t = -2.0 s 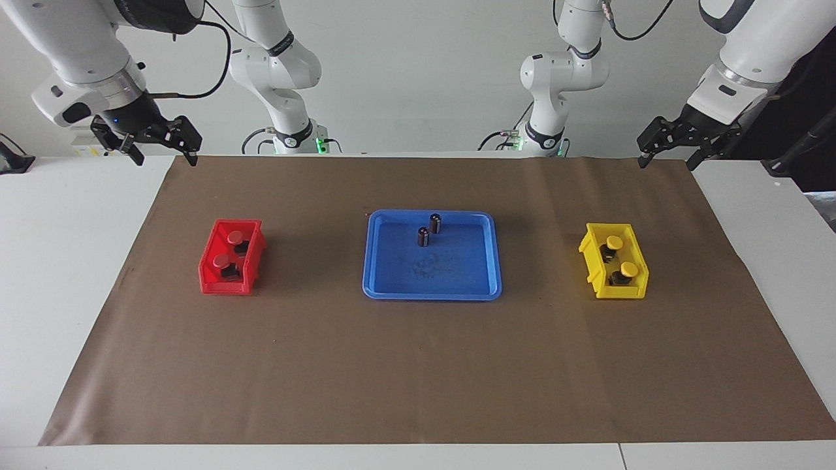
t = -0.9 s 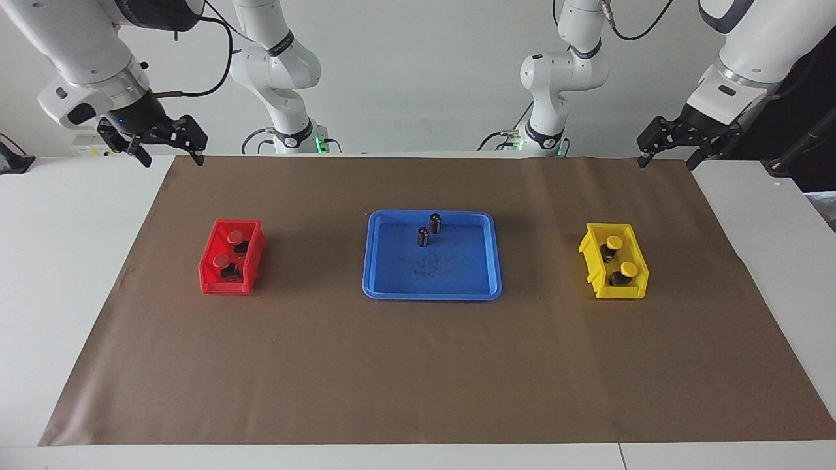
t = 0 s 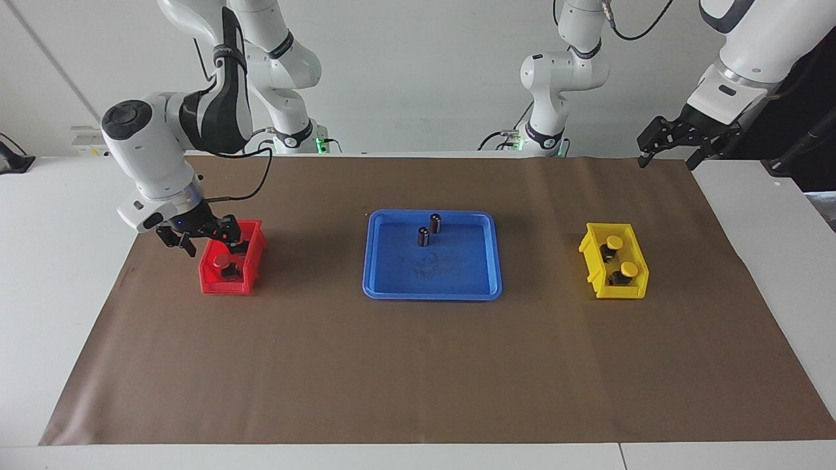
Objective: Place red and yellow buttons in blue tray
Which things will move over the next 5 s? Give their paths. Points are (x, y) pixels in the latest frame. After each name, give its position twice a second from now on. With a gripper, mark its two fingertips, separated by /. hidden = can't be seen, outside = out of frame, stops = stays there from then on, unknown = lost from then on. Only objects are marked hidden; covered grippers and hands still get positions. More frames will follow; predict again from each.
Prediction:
red button: (226, 266) (226, 266) (226, 266) (226, 266) (226, 266) (226, 266) (222, 257) (255, 234) (409, 235) (430, 255) (426, 263)
robot's left gripper: (645, 164)/(690, 166) (645, 164)/(690, 166) (645, 164)/(690, 166) (644, 164)/(689, 166) (645, 164)/(689, 166) (645, 164)/(690, 166) (646, 164)/(691, 166) (655, 170)/(699, 169) (639, 221)/(670, 220) (625, 260)/(651, 258) (617, 269)/(642, 268)
robot's right gripper: (194, 254)/(231, 251) (207, 264)/(237, 262) (210, 263)/(239, 260) (210, 261)/(238, 258) (213, 263)/(239, 259) (213, 262)/(232, 260) (211, 255)/(229, 252) (236, 228)/(256, 224) (407, 227)/(425, 227) (422, 249)/(438, 250) (419, 258)/(435, 259)

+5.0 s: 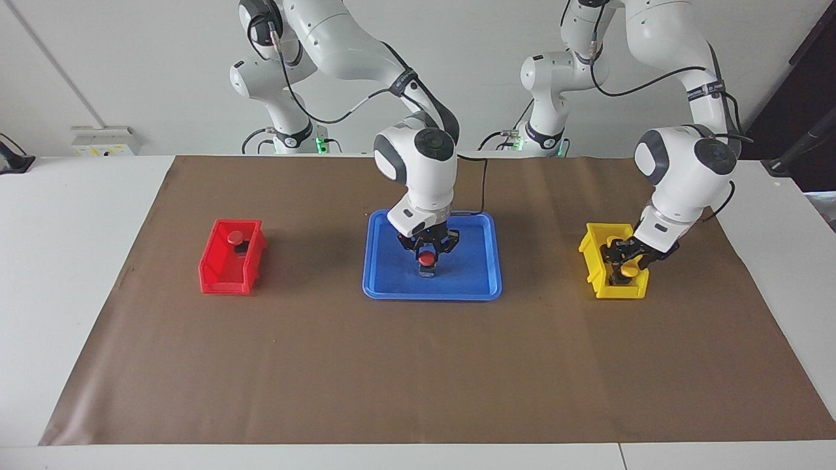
red button: (238, 242) (238, 242) (238, 242) (238, 242) (238, 242) (238, 242) (237, 242) (235, 238) (229, 227) (342, 236) (383, 259)
yellow button: (624, 273) (624, 273) (624, 272) (580, 254) (494, 252) (458, 262) stops
robot's left gripper: (617, 269)/(641, 268) (617, 271)/(641, 269) (622, 269)/(637, 268) (601, 244)/(618, 243) (470, 244)/(487, 242) (450, 262)/(465, 260) (445, 258)/(475, 253) (528, 216)/(568, 213) (645, 209)/(684, 208) (619, 233)/(644, 233) (607, 241)/(631, 241)
robot's right gripper: (419, 258)/(435, 259) (374, 249)/(411, 252) (223, 224)/(259, 222) (223, 234)/(251, 233) (217, 236)/(244, 236) (219, 238)/(244, 237) (222, 240)/(244, 239) (228, 242)/(243, 241) (212, 226)/(231, 224) (346, 234)/(364, 233) (374, 258)/(391, 258)

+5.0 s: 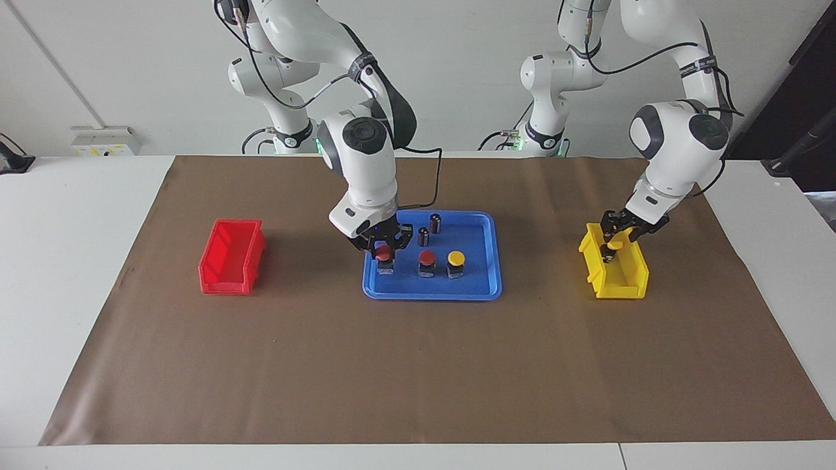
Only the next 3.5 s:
yellow button: (611, 249) (615, 248) (591, 241) (519, 242) (489, 254) (485, 265) stops
robot's left gripper: (606, 242)/(630, 241) (608, 245)/(622, 244) (615, 226)/(633, 225) (506, 237)/(522, 235) (478, 252)/(493, 249) (477, 262)/(496, 258) (497, 240)/(534, 236) (586, 204)/(627, 200)
robot's right gripper: (374, 259)/(390, 258) (374, 263)/(390, 262) (343, 255)/(380, 257) (213, 195)/(258, 198) (165, 170)/(212, 170) (154, 169)/(201, 170) stops

